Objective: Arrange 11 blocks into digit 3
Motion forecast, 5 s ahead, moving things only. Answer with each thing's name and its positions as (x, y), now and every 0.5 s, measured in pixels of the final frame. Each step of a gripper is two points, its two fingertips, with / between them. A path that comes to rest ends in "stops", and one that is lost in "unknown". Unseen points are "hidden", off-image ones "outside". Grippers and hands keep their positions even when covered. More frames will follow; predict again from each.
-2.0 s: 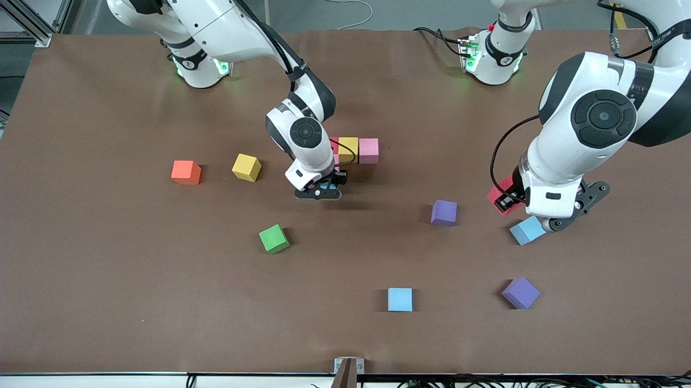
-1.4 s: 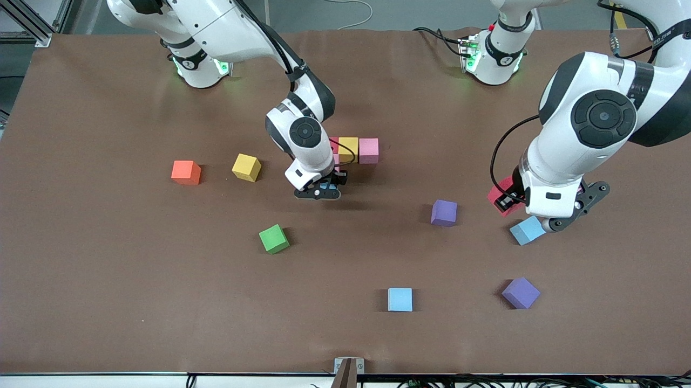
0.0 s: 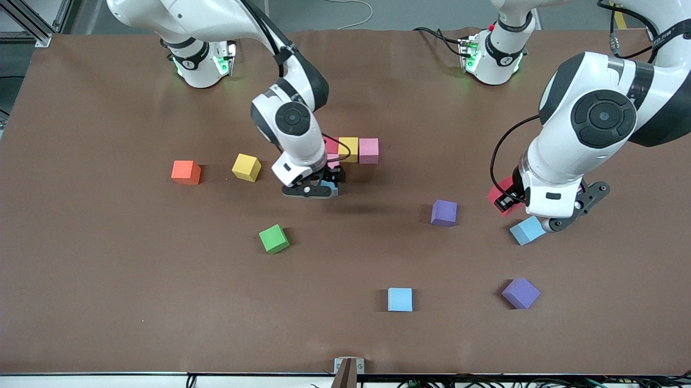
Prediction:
red block: (504, 197) (472, 194) (439, 191) (405, 186) (370, 179) (358, 180) (354, 185) (351, 186) stops
robot's left gripper: (503, 205)/(521, 191) (496, 202)/(513, 188) (454, 194)/(471, 180) (405, 192)/(418, 179) (364, 182)/(372, 167) (360, 186)/(363, 170) (355, 192)/(353, 177) (354, 192)/(352, 177) stops
robot's right gripper: (307, 184)/(336, 185) (251, 214)/(279, 225) (258, 219)/(273, 242) (261, 228)/(275, 252) (269, 235)/(277, 250) (268, 236)/(281, 244) (262, 233)/(279, 236) stops

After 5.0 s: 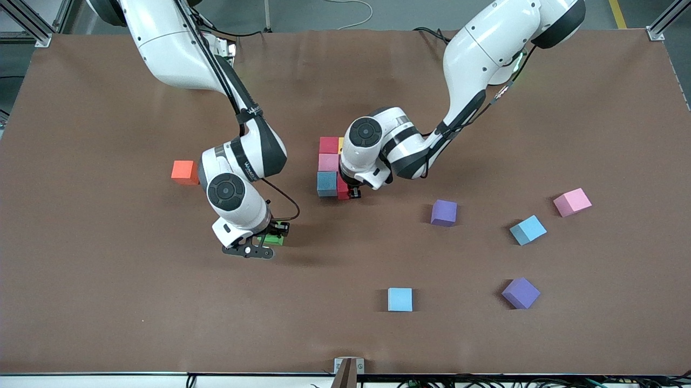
green block: (274, 234) (274, 234) (276, 233) (302, 226) (322, 220) (327, 215) (327, 213) (328, 211) stops
purple block: (444, 212) (444, 212) (444, 212) (444, 212) (444, 212) (444, 212) (444, 212) (444, 212) (444, 213) (444, 214) (419, 204)
robot's left gripper: (350, 194)/(348, 179) (352, 195)/(349, 174) (350, 203)/(346, 176) (367, 186)/(370, 156) (440, 216)/(456, 186) (453, 234)/(466, 206) (447, 229)/(453, 201) (448, 227)/(451, 199) (447, 223)/(451, 198) (449, 223)/(451, 207) (426, 215)/(427, 198)
robot's right gripper: (262, 233)/(279, 235) (262, 233)/(279, 235) (263, 234)/(280, 235) (301, 228)/(318, 226) (314, 226)/(330, 222) (317, 219)/(333, 217) (317, 216)/(333, 215) (317, 211)/(333, 210) stops

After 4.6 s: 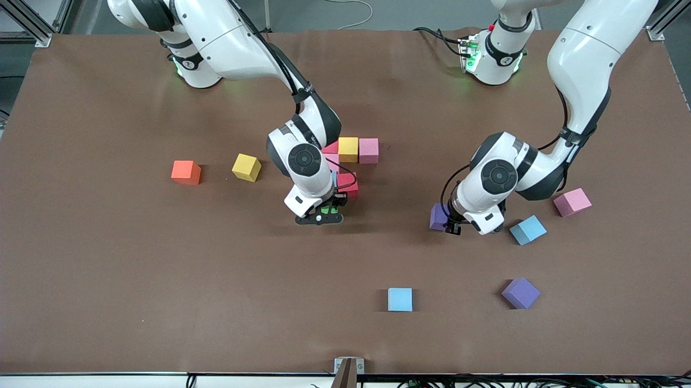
purple block: (442, 218) (410, 199) (387, 185) (381, 183) (376, 183) (371, 183) stops
robot's left gripper: (447, 226)/(449, 209) (415, 208)/(415, 191) (392, 191)/(391, 175) (386, 187)/(384, 171) (381, 189)/(380, 174) (376, 189)/(375, 173) (374, 191)/(373, 176) (371, 191)/(371, 176) (373, 196)/(373, 174) (373, 200)/(372, 174) (373, 192)/(374, 164)
robot's right gripper: (319, 208)/(334, 207) (319, 206)/(334, 205) (315, 205)/(337, 204) (314, 206)/(342, 204) (285, 207)/(317, 209) (207, 198)/(237, 204) (173, 183)/(202, 185) (168, 182)/(195, 182) (156, 180)/(183, 180) (159, 179)/(185, 179) (168, 177)/(194, 177)

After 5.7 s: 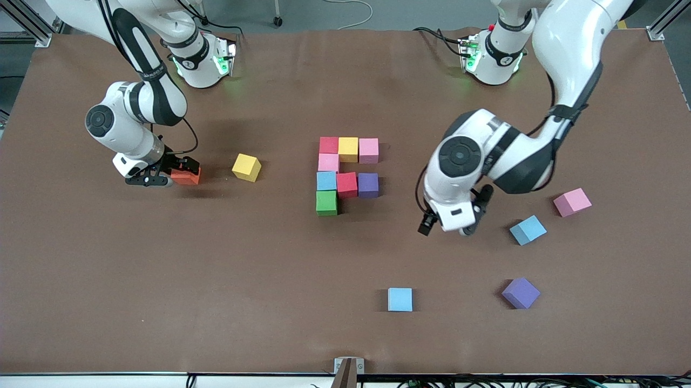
orange block: (186, 172) (189, 176) (192, 179) (229, 193) (282, 219) (309, 227) (323, 230) (325, 229) stops
light blue block: (399, 300) (399, 300) (399, 300) (399, 300) (399, 300) (399, 300) (399, 300) (399, 299) (400, 297) (397, 275) (388, 254)
robot's left gripper: (426, 227)/(440, 198) (455, 254)/(477, 231) (438, 290)/(452, 265) (414, 307)/(415, 278) (410, 313)/(407, 283) (407, 314)/(404, 284) (408, 316)/(405, 287) (404, 314)/(400, 287) (402, 312)/(399, 292) (399, 287)/(401, 266) (387, 263)/(389, 243)
robot's right gripper: (169, 172)/(195, 172) (176, 172)/(192, 173) (179, 178)/(194, 177) (219, 195)/(235, 190) (269, 220)/(287, 217) (301, 223)/(318, 222) (314, 228)/(331, 228) stops

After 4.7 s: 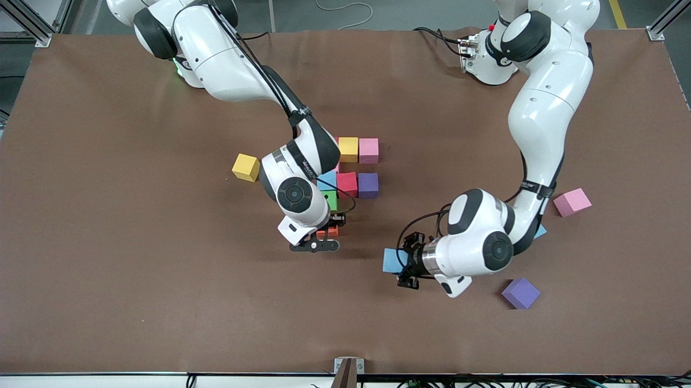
light blue block: (395, 261) (383, 248) (374, 233) (373, 229) (363, 226) (357, 223) (354, 223) (351, 223) stops
robot's left gripper: (396, 274)/(398, 254) (383, 260)/(385, 240) (374, 244)/(375, 225) (375, 241)/(375, 223) (364, 237)/(364, 220) (359, 235)/(359, 218) (354, 234)/(354, 217) stops
robot's right gripper: (318, 226)/(334, 225) (318, 225)/(334, 225) (318, 225)/(334, 224) (312, 224)/(341, 223) (310, 222)/(340, 221) (263, 229)/(296, 230) (177, 227)/(214, 225) (63, 202)/(104, 199) (25, 170)/(70, 169) (24, 171)/(70, 170) (34, 158)/(79, 155)

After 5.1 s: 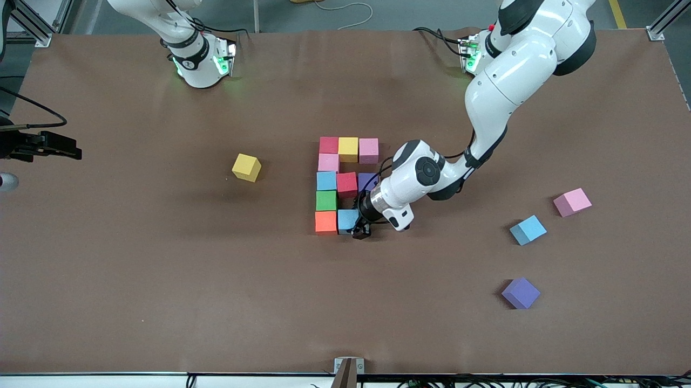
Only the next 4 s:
robot's left gripper: (349, 232)/(349, 216) (349, 233)/(349, 217) (349, 233)/(349, 217) (348, 237)/(348, 211) (345, 240)/(345, 213) (348, 230)/(350, 201) (432, 260)/(438, 231) (503, 275)/(518, 249) (523, 286)/(540, 265)
robot's right gripper: (34, 157)/(79, 155) (26, 154)/(71, 151) (28, 153)/(73, 149) (26, 156)/(71, 153) (28, 132)/(74, 129) (23, 122)/(69, 118) (20, 105)/(67, 101) (6, 100)/(55, 96) outside/(50, 84)

